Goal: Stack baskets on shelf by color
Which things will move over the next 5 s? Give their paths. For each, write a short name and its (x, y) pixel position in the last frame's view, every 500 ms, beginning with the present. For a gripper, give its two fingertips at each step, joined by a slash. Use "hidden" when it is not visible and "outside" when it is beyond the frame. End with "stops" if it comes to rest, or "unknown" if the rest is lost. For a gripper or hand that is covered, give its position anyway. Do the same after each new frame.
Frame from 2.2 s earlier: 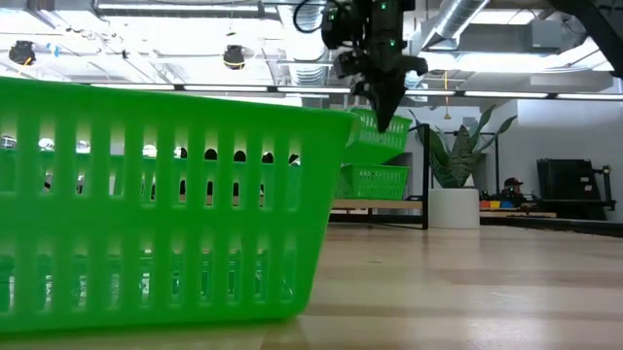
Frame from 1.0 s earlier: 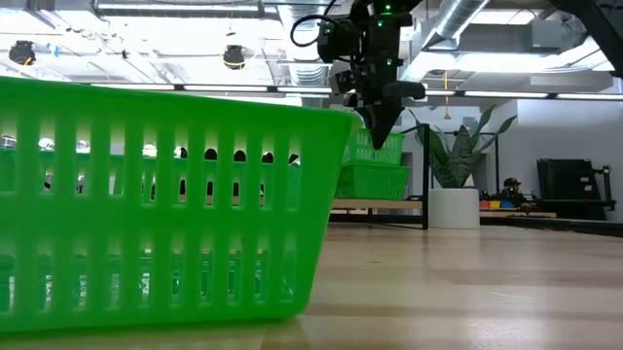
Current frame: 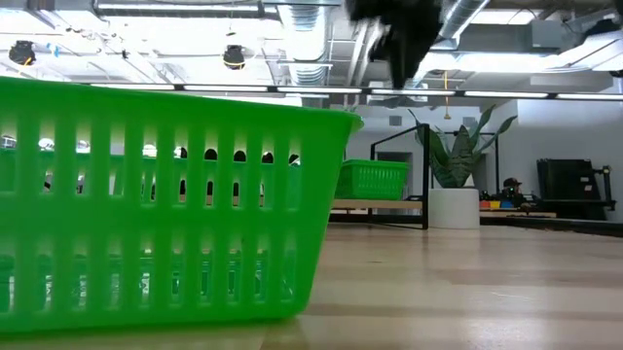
green plastic basket: (141, 205) (243, 204) (346, 202) (483, 213) (537, 217) (537, 217) (529, 215) (500, 200) (447, 165) (395, 131) (362, 122)
robot's left gripper: outside outside (113, 219)/(113, 218) (407, 69)/(407, 66) outside outside outside outside outside outside outside
robot's right gripper: (406, 87)/(395, 97) outside outside outside outside outside outside/(621, 205) (601, 175)/(598, 176) (372, 31)/(372, 31) (366, 77)/(366, 77) (365, 127)/(364, 127)

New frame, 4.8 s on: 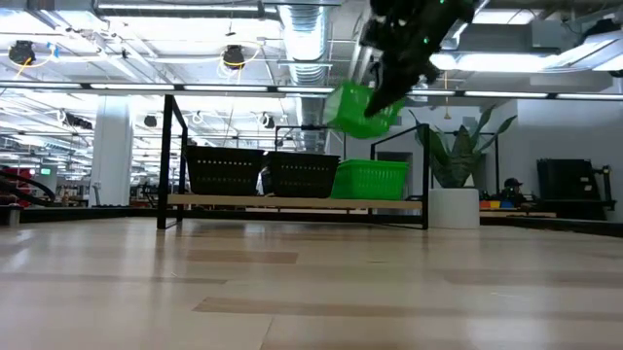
green plastic basket: (363, 110) (362, 132) (365, 140) (366, 141) (365, 149) (367, 165) (367, 170) stops
robot's left gripper: outside outside outside outside outside outside outside outside outside (102, 18)/outside (109, 32)/(92, 16)
robot's right gripper: (361, 107)/(361, 107) (369, 140)/(368, 140) (378, 145)/(376, 144) (380, 147)/(377, 145) (372, 146)/(370, 145) (375, 162)/(370, 160) (364, 118)/(357, 115) outside outside (491, 25)/(479, 52) (481, 87)/(473, 107)

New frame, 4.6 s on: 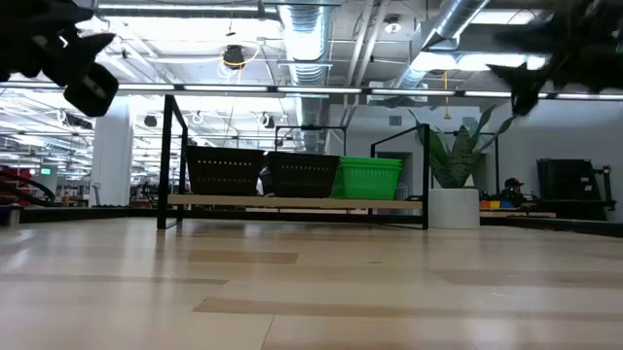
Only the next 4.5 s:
robot's right gripper: (493, 25)/(478, 52) (481, 90)/(474, 110) (482, 97)/(475, 117) stops

